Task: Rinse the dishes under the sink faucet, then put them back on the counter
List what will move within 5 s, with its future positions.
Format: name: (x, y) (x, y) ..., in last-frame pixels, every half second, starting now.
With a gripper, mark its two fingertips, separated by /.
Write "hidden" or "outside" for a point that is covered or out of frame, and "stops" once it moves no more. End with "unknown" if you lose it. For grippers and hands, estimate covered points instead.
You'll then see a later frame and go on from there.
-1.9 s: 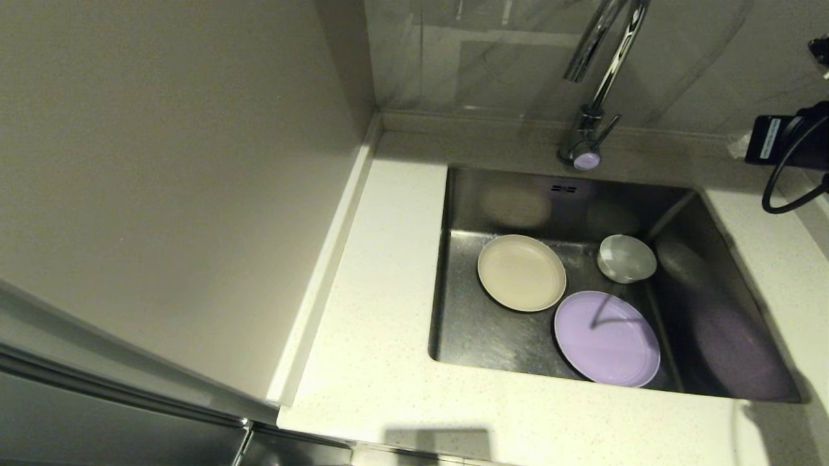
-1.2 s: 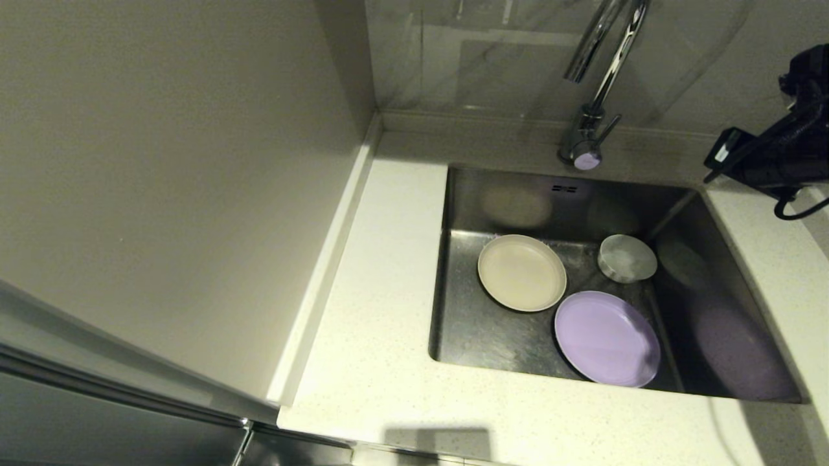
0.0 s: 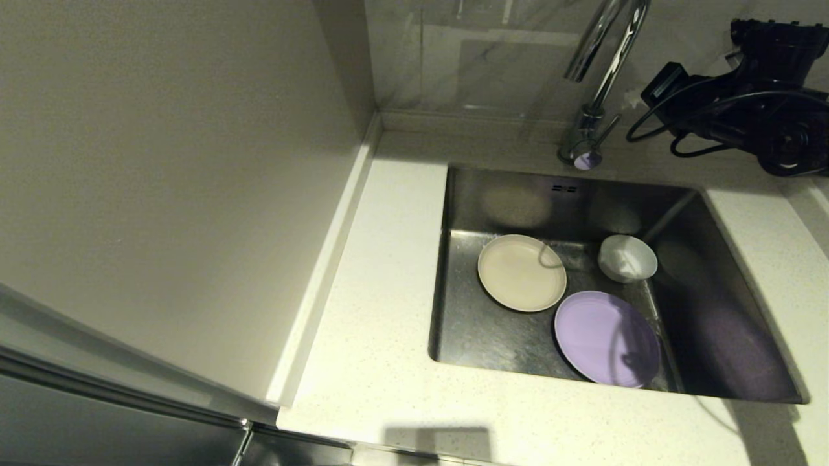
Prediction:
robot's right gripper: (628, 96)/(629, 96) (609, 99)/(610, 99) (609, 103)/(609, 104) (608, 111)/(609, 112) (624, 121)/(625, 122) (625, 117)/(626, 118) (615, 122)/(616, 123) (603, 123)/(604, 124) (596, 123)/(597, 123) (640, 84)/(640, 85) (703, 184)/(704, 184)

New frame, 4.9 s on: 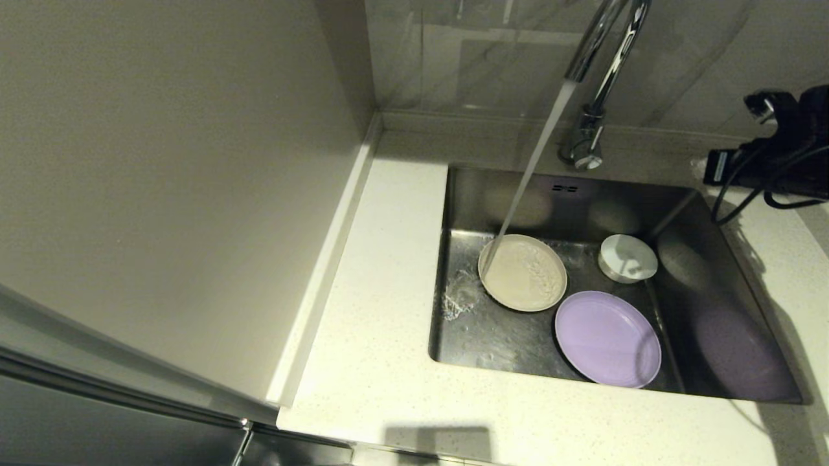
robot's right gripper: (695, 165)/(696, 165) (767, 293)/(769, 293) (826, 411)/(828, 410) outside outside stops

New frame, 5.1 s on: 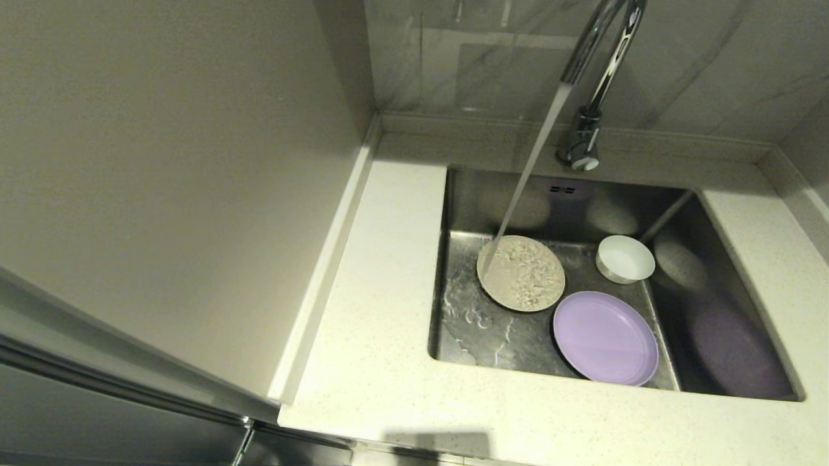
robot's right gripper: outside outside outside outside outside outside outside (746, 178)/(748, 179) (621, 162)/(622, 163) (589, 169)/(590, 170) (586, 149)/(586, 150)

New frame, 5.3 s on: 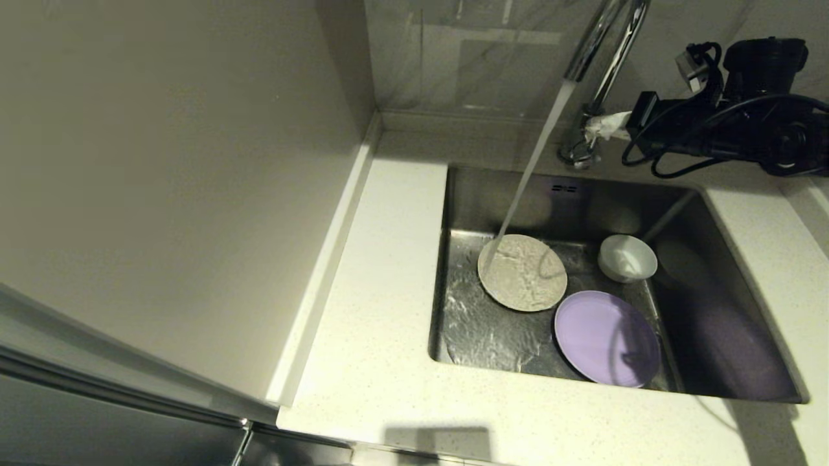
robot's right gripper: (590, 127)/(591, 128) (590, 120)/(590, 120) (589, 111)/(590, 112) (583, 115)/(584, 115) (583, 111)/(584, 111) (605, 69)/(605, 70) (608, 98)/(609, 98) (593, 146)/(593, 146) (581, 139)/(582, 139) (589, 109)/(589, 109) (602, 102)/(603, 103)

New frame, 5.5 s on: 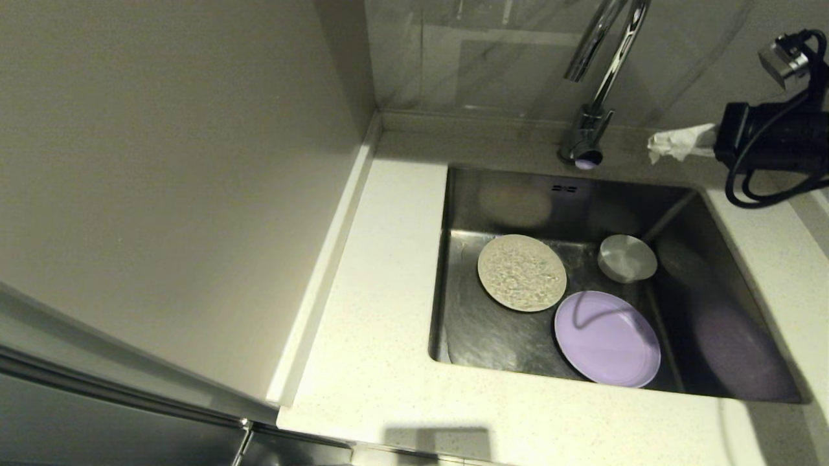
robot's right gripper: (650, 145)/(651, 145) (716, 295)/(718, 295) (716, 325)/(717, 324) (681, 313)/(694, 306) (628, 294)/(657, 281) (594, 302)/(622, 289) (599, 273)/(629, 255) (600, 279)/(630, 259) (593, 273)/(624, 253) (594, 276)/(621, 259) (608, 270)/(609, 269)

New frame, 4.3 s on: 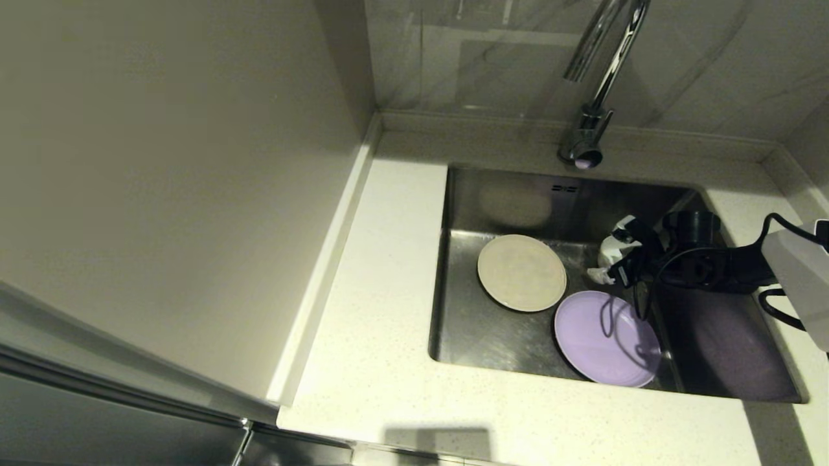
small white bowl: (627, 259) (628, 260) (631, 264) (634, 267) (630, 259) (630, 232) (634, 207) (647, 201) (697, 193) (776, 199) (785, 210)
robot's right gripper: (592, 276)/(623, 256) (600, 274)/(615, 264) (612, 270)/(613, 269) (623, 282)/(624, 282) (624, 259)/(624, 259) (629, 225)/(630, 226) (645, 152)/(645, 154) (657, 156)/(656, 157) (685, 189)/(686, 189) (761, 208)/(762, 207) (774, 228)/(775, 228)

